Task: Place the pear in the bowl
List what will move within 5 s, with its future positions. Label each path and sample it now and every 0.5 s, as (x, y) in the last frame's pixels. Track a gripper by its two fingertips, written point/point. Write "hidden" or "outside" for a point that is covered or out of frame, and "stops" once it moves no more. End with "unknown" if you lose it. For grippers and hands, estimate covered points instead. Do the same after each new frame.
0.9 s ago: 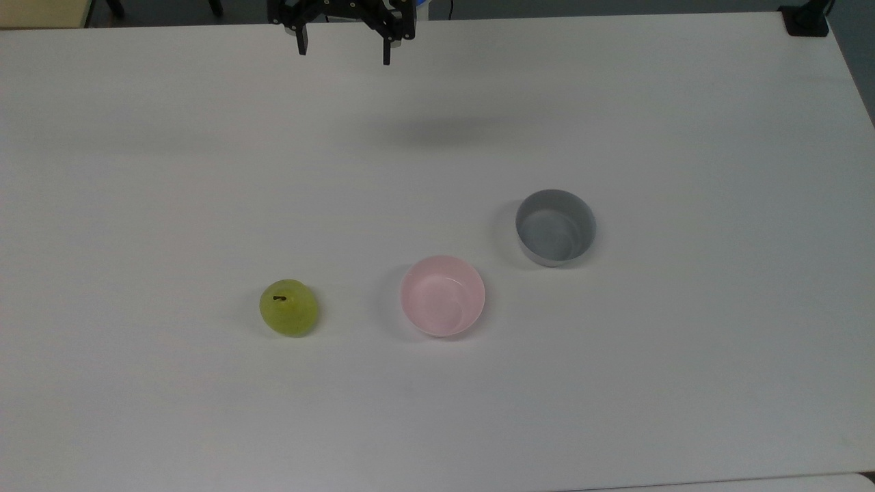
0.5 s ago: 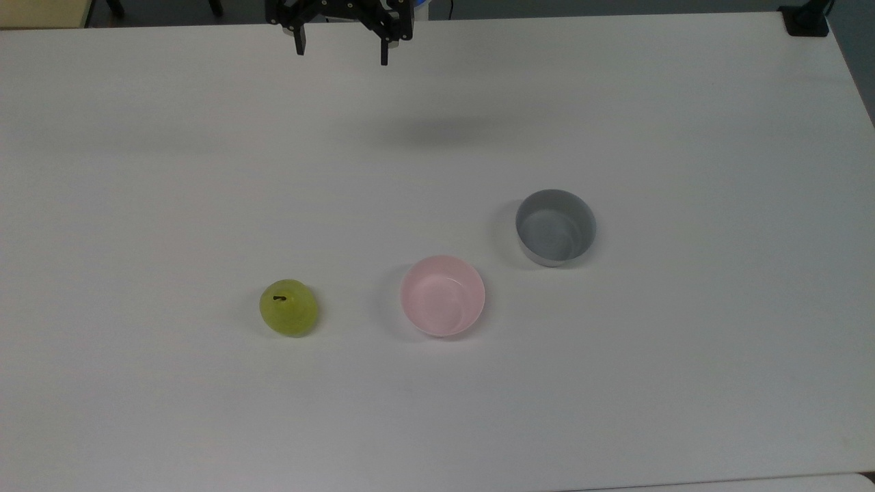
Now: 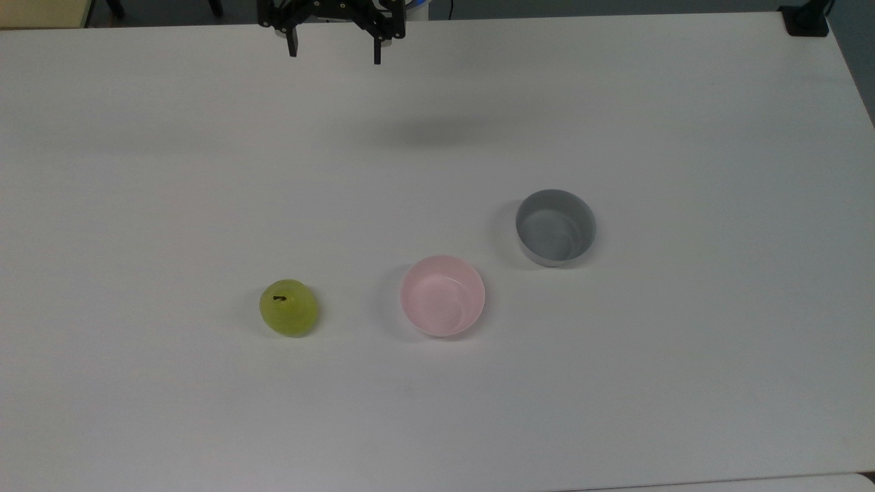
green pear: (288, 307) (288, 307) (288, 307) (288, 308) (286, 309) (283, 311) (265, 281) (335, 270) (413, 269) (432, 278) (442, 285)
gripper: (298, 51)/(374, 58) (270, 103)/(345, 105) (242, 200)/(312, 205) (245, 271)/(310, 275) (250, 304)/(314, 307) (255, 311)/(307, 314) (234, 287)/(291, 294) (290, 266)/(349, 274) (395, 266)/(452, 274) (403, 273)/(457, 281) (412, 287)/(464, 294)

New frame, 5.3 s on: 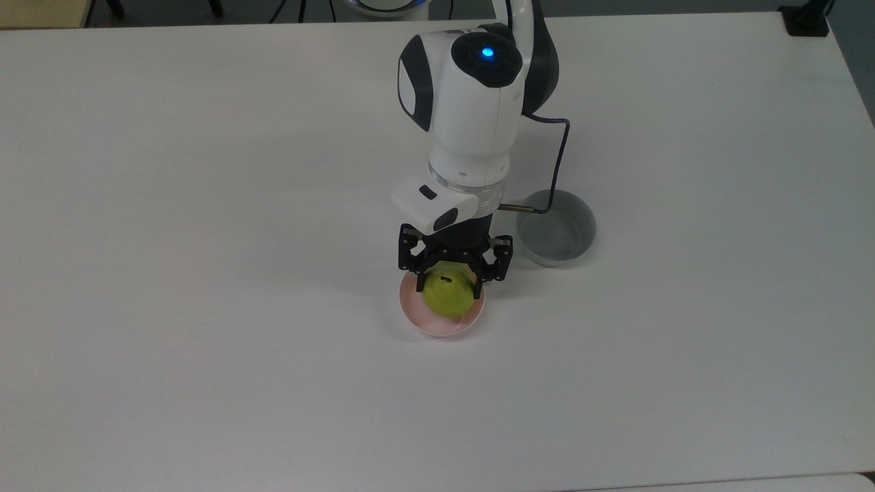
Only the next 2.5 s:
gripper: (423, 288)/(474, 294) (415, 286)/(478, 293) (408, 281)/(473, 290) (369, 201)/(440, 216) (316, 98)/(392, 104) (287, 40)/(366, 46)

